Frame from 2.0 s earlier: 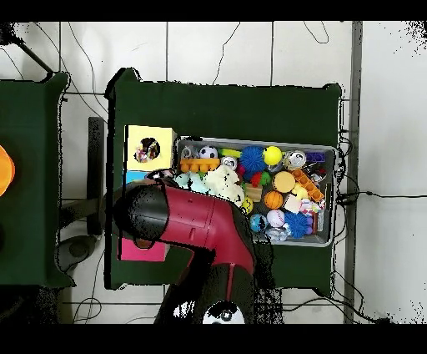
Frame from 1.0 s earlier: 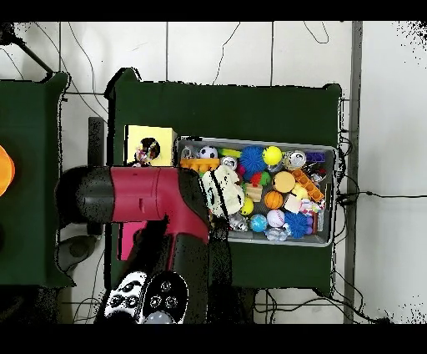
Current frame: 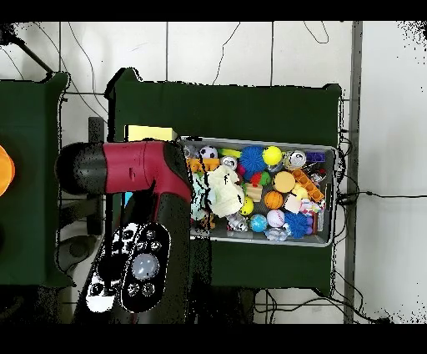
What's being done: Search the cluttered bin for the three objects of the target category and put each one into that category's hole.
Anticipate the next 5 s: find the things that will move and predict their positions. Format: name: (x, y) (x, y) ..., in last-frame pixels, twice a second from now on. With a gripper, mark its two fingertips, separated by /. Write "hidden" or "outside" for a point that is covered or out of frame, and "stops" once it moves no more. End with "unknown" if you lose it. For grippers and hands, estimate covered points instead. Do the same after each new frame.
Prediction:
gripper: (155, 166)/(155, 166) (148, 165)/(148, 165) (142, 155)/(142, 155) (134, 142)/(134, 142) (137, 145)/(137, 145) (137, 142)/(137, 142) (134, 137)/(134, 137) (136, 140)/(136, 140) (142, 150)/(142, 150) (145, 157)/(145, 157) (146, 159)/(146, 159)

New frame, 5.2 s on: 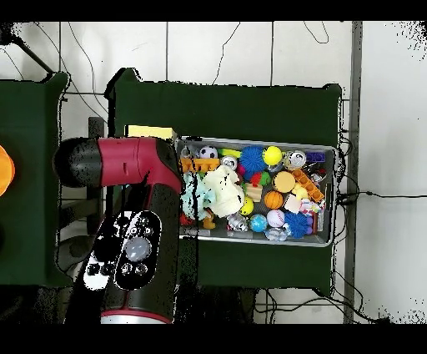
gripper: (146, 159)/(146, 159) (147, 161)/(147, 161) (146, 155)/(146, 155) (146, 151)/(146, 151) (151, 149)/(151, 149) (158, 145)/(158, 145) (157, 145)/(157, 145) (152, 143)/(152, 143) (150, 129)/(150, 129) (151, 118)/(151, 118) (189, 96)/(189, 96)

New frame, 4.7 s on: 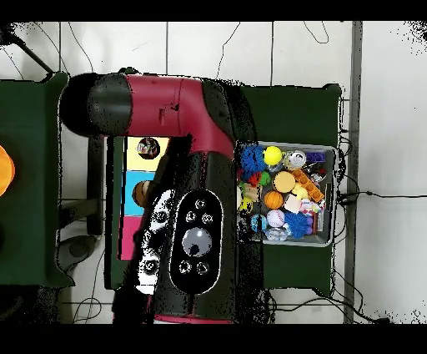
gripper: (162, 109)/(162, 109) (214, 86)/(214, 86) (258, 74)/(258, 74) (266, 83)/(266, 83) (276, 97)/(276, 97) (288, 97)/(288, 97) (298, 105)/(298, 105) (303, 118)/(303, 118) (311, 129)/(311, 129) (313, 145)/(313, 145) (307, 151)/(307, 151)

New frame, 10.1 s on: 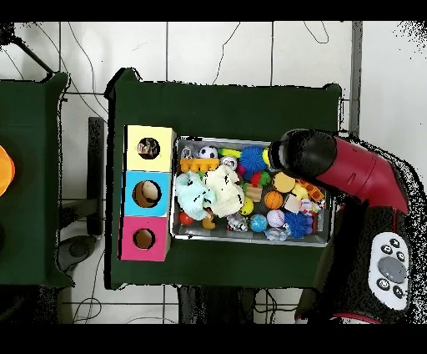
gripper: (303, 151)/(303, 151) (302, 148)/(303, 153) (300, 143)/(303, 157) (297, 142)/(300, 157) (297, 142)/(300, 157) (304, 144)/(306, 158) (311, 143)/(313, 157) (304, 155)/(306, 168) (301, 161)/(303, 174) stops

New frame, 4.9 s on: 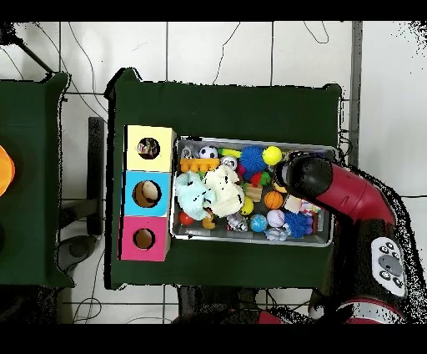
gripper: (301, 162)/(303, 175) (303, 160)/(305, 174) (308, 161)/(310, 174) (313, 179)/(314, 193) (314, 201)/(316, 214) (310, 207)/(312, 220) (309, 208)/(311, 221) (309, 207)/(310, 220) (309, 201)/(311, 214) (311, 198)/(313, 212) (316, 187)/(318, 201)

